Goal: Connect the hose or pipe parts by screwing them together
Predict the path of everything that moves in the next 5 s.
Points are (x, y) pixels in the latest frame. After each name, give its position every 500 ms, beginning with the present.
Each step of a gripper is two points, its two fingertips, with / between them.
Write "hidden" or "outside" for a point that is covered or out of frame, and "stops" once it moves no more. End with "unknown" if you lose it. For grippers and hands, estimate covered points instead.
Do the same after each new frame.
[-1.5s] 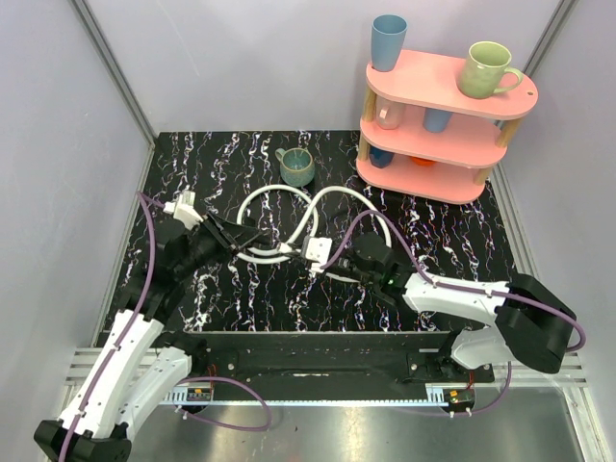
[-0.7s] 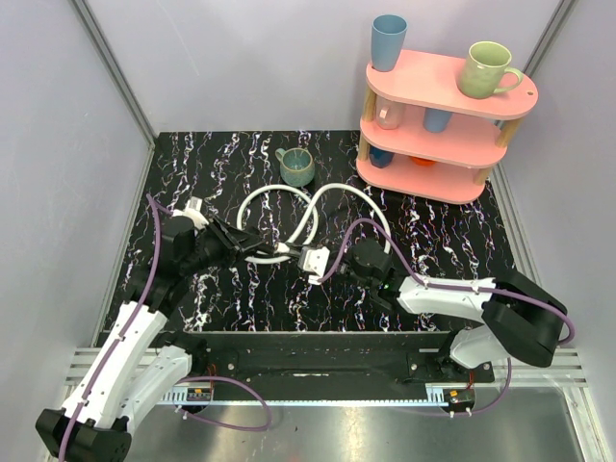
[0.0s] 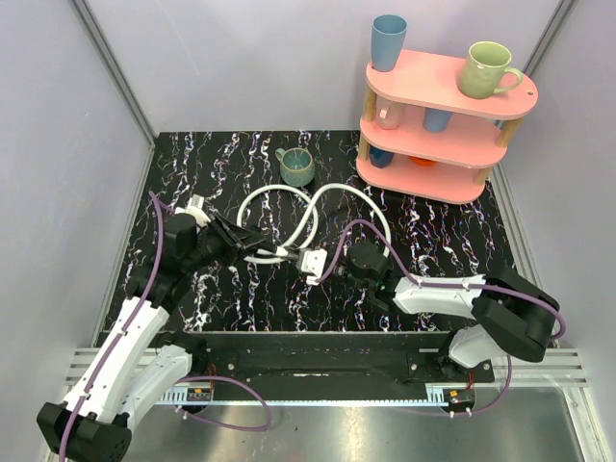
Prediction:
black pipe fitting: (262, 244) (262, 243) (262, 243) (263, 243) (265, 244) (270, 249) (275, 258) stops
left gripper: (265, 240)/(259, 249) (265, 239)/(259, 249) (266, 239)/(260, 248) (268, 240)/(263, 249) (272, 243)/(268, 250) (277, 252)/(274, 257) (280, 261)/(278, 267) (282, 268)/(280, 273) stops
right gripper: (285, 257)/(289, 248) (284, 257)/(288, 248) (284, 256)/(288, 247) (284, 257)/(288, 249) (285, 260)/(289, 252) (287, 268)/(290, 259) (289, 277)/(290, 268) (291, 283)/(290, 274) (291, 284)/(291, 274) stops

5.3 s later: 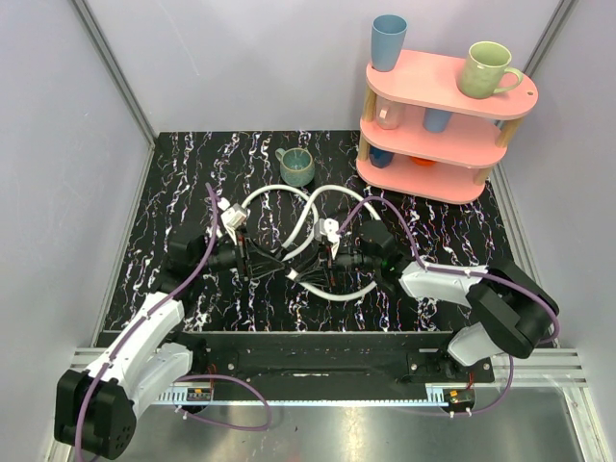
black pipe fitting: (277, 261) (270, 256) (265, 253) (262, 250) (261, 250) (263, 251) (271, 257) (276, 265) (270, 247) (258, 238) (262, 239)
left gripper: (285, 263)/(283, 269) (277, 256)/(274, 263) (272, 251)/(268, 258) (268, 248)/(263, 256) (268, 248)/(264, 256) (271, 251)/(267, 257) (278, 260)/(276, 266) (281, 269)/(279, 275) (276, 247)/(272, 253) (262, 234)/(255, 244) (268, 236)/(262, 245)
right gripper: (295, 281)/(295, 270) (296, 279)/(296, 264) (293, 288)/(299, 264) (284, 284)/(291, 260) (277, 274)/(284, 257) (277, 270)/(282, 259) (280, 278)/(284, 266) (285, 290)/(287, 272) (288, 280)/(294, 251) (288, 278)/(297, 250) (287, 271)/(294, 249)

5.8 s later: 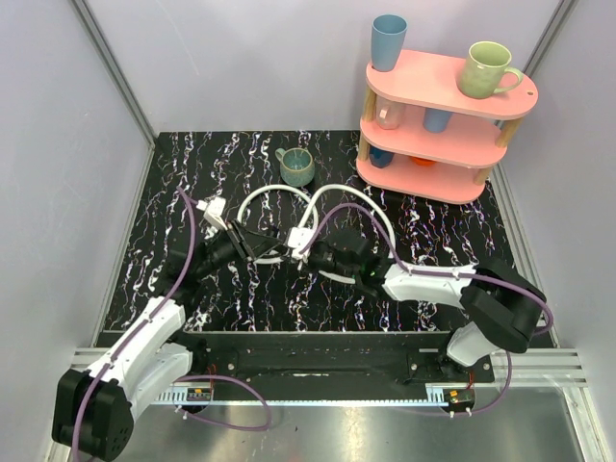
black pipe fitting: (270, 241) (281, 249) (276, 248) (264, 243) (259, 244) (259, 246) (268, 249) (276, 250) (265, 240) (256, 236) (254, 241)
left gripper: (278, 240)/(274, 246) (289, 251)/(287, 256) (283, 248)/(279, 254) (268, 239)/(262, 248) (262, 239)/(256, 249) (264, 242)/(259, 251) (275, 249)/(271, 255) (283, 252)/(280, 258) (272, 239)/(267, 247) (261, 231)/(255, 242) (258, 236)/(252, 247)
right gripper: (285, 258)/(288, 247) (286, 270)/(291, 254) (284, 272)/(293, 247) (278, 280)/(287, 247) (274, 268)/(280, 248) (275, 263)/(279, 250) (281, 267)/(283, 255) (288, 275)/(289, 258) (290, 271)/(295, 247) (291, 270)/(298, 239) (275, 265)/(282, 243)

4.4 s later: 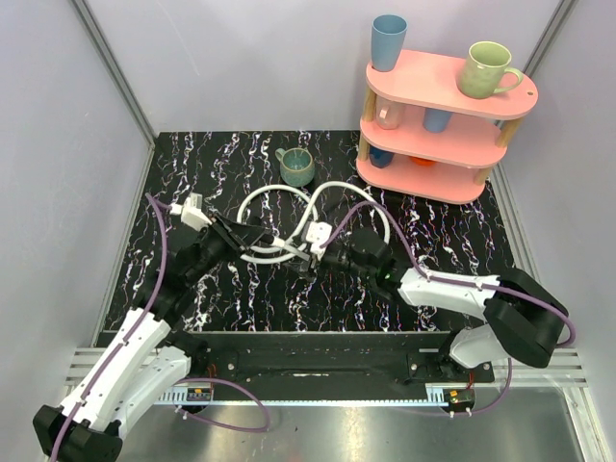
black pipe fitting: (258, 233) (254, 240) (254, 242) (260, 246) (270, 255) (268, 256) (255, 247) (251, 252) (255, 249) (259, 249) (265, 245)
left gripper: (264, 229)/(258, 239) (259, 235)/(253, 246) (261, 238)/(255, 247) (269, 245)/(264, 253) (280, 258)/(277, 264) (278, 258)/(274, 264) (260, 243)/(254, 253) (256, 247)/(250, 257) (258, 244)/(251, 255) (263, 244)/(257, 254) (272, 240)/(267, 248)
right gripper: (292, 269)/(300, 239) (280, 267)/(287, 242) (273, 262)/(278, 246) (275, 266)/(279, 253) (283, 277)/(284, 260) (283, 270)/(289, 244) (293, 263)/(310, 226) (286, 281)/(297, 240) (276, 283)/(290, 247) (273, 267)/(279, 251) (279, 261)/(283, 248)

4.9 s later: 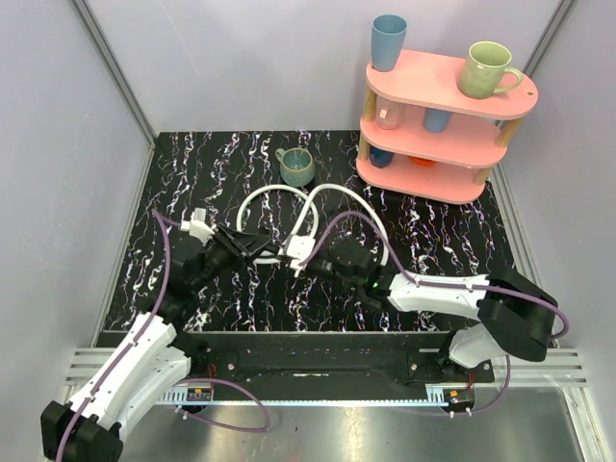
left gripper: (270, 239)/(265, 247) (282, 249)/(278, 255) (276, 247)/(272, 255) (261, 235)/(254, 246) (259, 236)/(253, 247) (263, 239)/(258, 248) (273, 244)/(268, 252) (278, 244)/(274, 250) (275, 237)/(270, 245) (272, 232)/(266, 242) (270, 235)/(264, 246)
right gripper: (278, 260)/(283, 247) (284, 266)/(286, 253) (284, 268)/(286, 251) (285, 267)/(288, 243) (269, 260)/(273, 245) (267, 263)/(271, 248) (271, 269)/(274, 254) (276, 271)/(278, 254) (293, 250)/(300, 225) (304, 244)/(314, 212) (294, 267)/(302, 237)

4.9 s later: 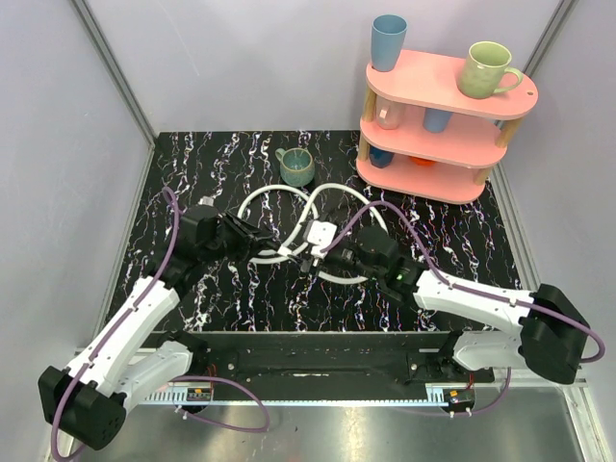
left gripper: (270, 235)/(264, 245) (270, 236)/(263, 247) (270, 233)/(263, 243) (279, 232)/(274, 240) (285, 239)/(282, 246) (277, 238)/(271, 248) (270, 239)/(263, 250) (276, 237)/(271, 246) (278, 233)/(273, 241) (275, 228)/(269, 237) (272, 224)/(266, 235)
right gripper: (298, 268)/(307, 236) (282, 267)/(289, 242) (272, 258)/(278, 241) (279, 254)/(283, 241) (291, 252)/(300, 224) (292, 266)/(295, 238) (278, 262)/(281, 244) (279, 259)/(281, 245) (282, 262)/(288, 243) (283, 267)/(294, 240) (283, 270)/(295, 239)

